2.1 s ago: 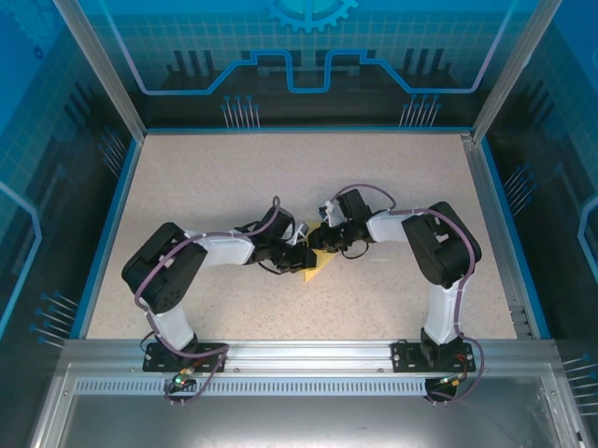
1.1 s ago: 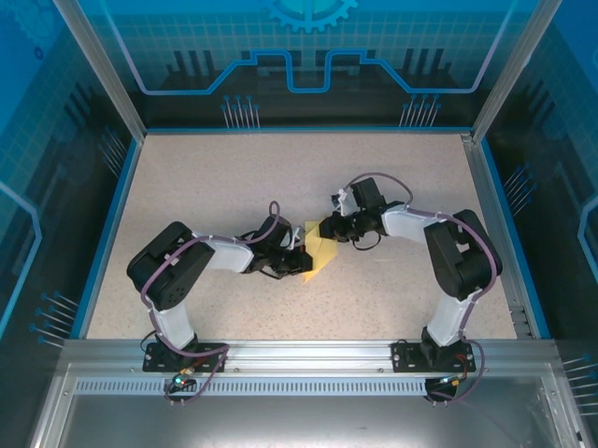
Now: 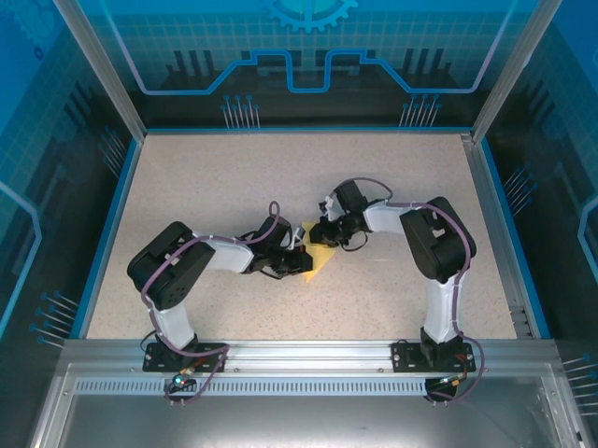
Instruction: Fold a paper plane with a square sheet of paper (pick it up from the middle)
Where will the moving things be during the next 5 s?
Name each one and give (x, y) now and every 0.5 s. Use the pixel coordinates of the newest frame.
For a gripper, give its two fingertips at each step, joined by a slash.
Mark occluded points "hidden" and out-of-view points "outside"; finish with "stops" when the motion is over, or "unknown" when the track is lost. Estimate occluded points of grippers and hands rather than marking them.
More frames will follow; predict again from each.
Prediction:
robot's left gripper: (312, 269)/(312, 269) (312, 269)/(312, 269) (312, 270)/(312, 270) (310, 273)/(310, 273) (308, 275)/(308, 275) (308, 260)/(310, 260) (314, 257)/(316, 257) (315, 261)/(315, 261) (314, 261)/(314, 261) (309, 265)/(310, 265) (302, 274)/(303, 274)
robot's right gripper: (310, 242)/(312, 243) (313, 227)/(316, 228) (320, 210)/(324, 211) (321, 214)/(325, 215) (310, 246)/(313, 246) stops

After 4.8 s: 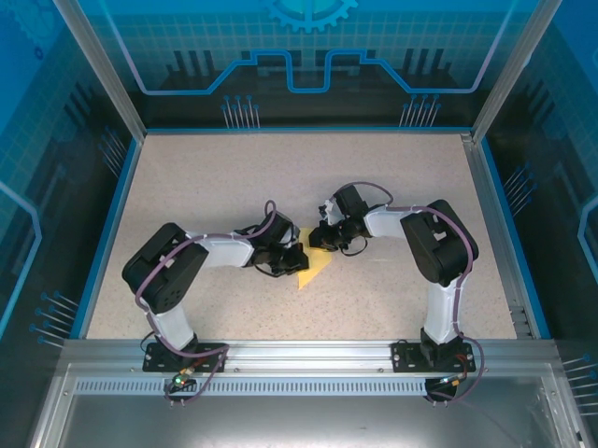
robot's left gripper: (307, 269)/(307, 269) (303, 273)/(306, 272) (301, 286)/(304, 285) (297, 289)/(299, 288) (305, 269)/(307, 269) (304, 271)/(304, 271) (303, 271)/(303, 271) (304, 272)/(304, 272) (305, 271)/(306, 271) (306, 271)/(306, 270) (301, 253)/(308, 252)
robot's right gripper: (309, 247)/(312, 248) (309, 247)/(312, 248) (309, 247)/(312, 248) (309, 247)/(312, 248) (309, 247)/(312, 248) (308, 249)/(311, 249) (307, 259)/(310, 259) (314, 235)/(317, 236) (315, 229)/(320, 231) (325, 217)/(333, 220) (331, 244)/(342, 248)

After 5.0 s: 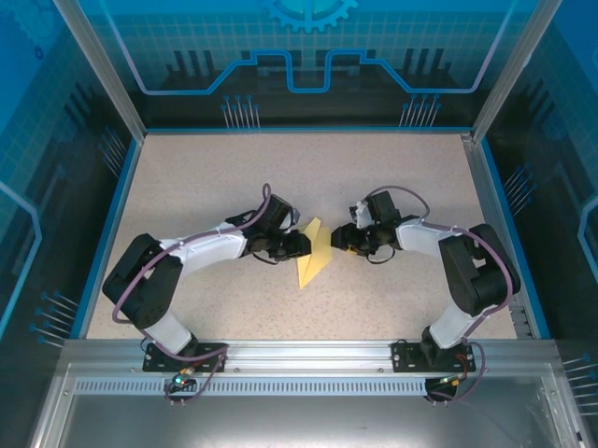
robot's left gripper: (302, 253)/(309, 252) (290, 257)/(300, 254) (291, 259)/(300, 257) stops
robot's right gripper: (331, 244)/(342, 248) (323, 253)/(334, 257) (324, 254)/(334, 258) (320, 254)/(330, 258) (324, 252)/(335, 255) (321, 252)/(329, 255) (317, 251)/(328, 256) (318, 251)/(328, 257) (315, 247)/(325, 255) (309, 243)/(319, 250) (307, 243)/(312, 246)

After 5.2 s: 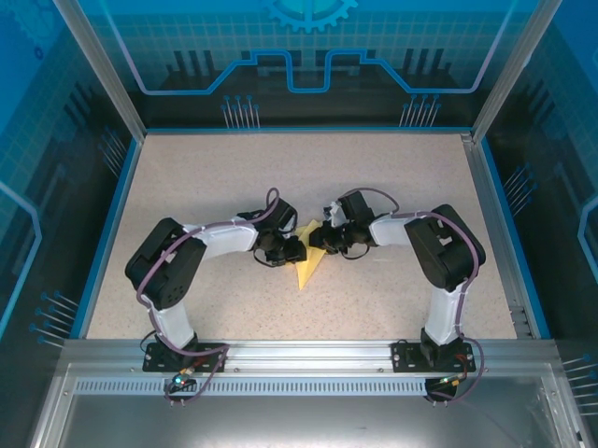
yellow folded paper: (309, 249) (316, 238) (352, 236) (341, 250) (324, 258) (315, 258) stops
robot's left gripper: (295, 262)/(303, 260) (276, 250)/(289, 247) (251, 247)/(267, 241) (228, 249)/(246, 239) (222, 251)/(242, 241) (237, 256)/(257, 247) (262, 254)/(281, 247) (268, 252)/(286, 245) (272, 250)/(290, 243) (273, 252)/(292, 246) (278, 256)/(296, 249)
robot's right gripper: (307, 246)/(310, 247) (316, 236)/(316, 236) (349, 222)/(351, 222) (342, 244)/(344, 242) (307, 257)/(317, 252) (300, 247)/(319, 243) (315, 249)/(328, 251) (319, 244)/(323, 245) (327, 248)/(331, 250) (330, 246)/(335, 247) (319, 263)/(321, 264)

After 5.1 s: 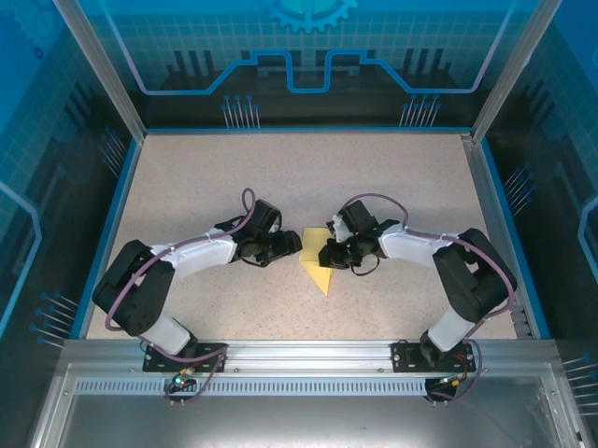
robot's left gripper: (280, 255)/(298, 248) (288, 256)/(306, 249) (294, 259)/(310, 253) (301, 262)/(315, 256) (310, 255)/(320, 249) (312, 250)/(315, 248) (305, 249)/(305, 249) (303, 248)/(303, 248) (303, 248)/(303, 248) (303, 249)/(303, 249) (291, 254)/(303, 247)
robot's right gripper: (320, 264)/(322, 264) (327, 267)/(329, 268) (327, 267)/(329, 268) (327, 267)/(329, 268) (327, 267)/(329, 268) (326, 266)/(329, 268) (323, 254)/(331, 255) (313, 275)/(323, 266) (302, 279)/(310, 269) (313, 270)/(316, 267) (321, 269)/(321, 269)

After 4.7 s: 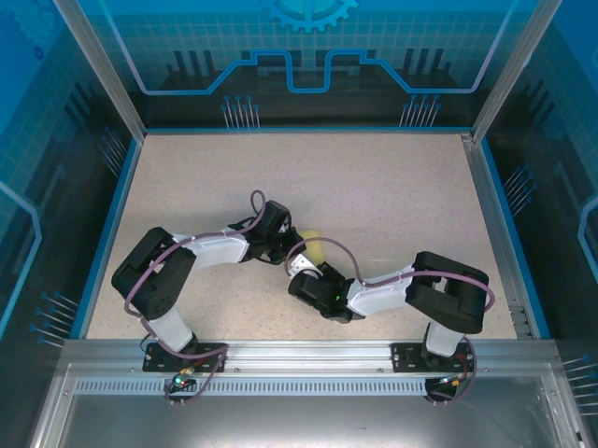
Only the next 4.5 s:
robot's left gripper: (301, 250)/(303, 249) (283, 251)/(299, 241) (275, 245)/(291, 235) (276, 245)/(292, 236) (288, 247)/(300, 240) (304, 247)/(313, 241) (311, 246)/(320, 240) stops
robot's right gripper: (317, 269)/(317, 269) (319, 269)/(319, 269) (316, 266)/(316, 266) (323, 261)/(323, 261) (320, 260)/(320, 260) (320, 260)/(320, 260) (319, 260)/(320, 260) (321, 263)/(325, 263) (324, 261)/(330, 262) (324, 261)/(324, 261)

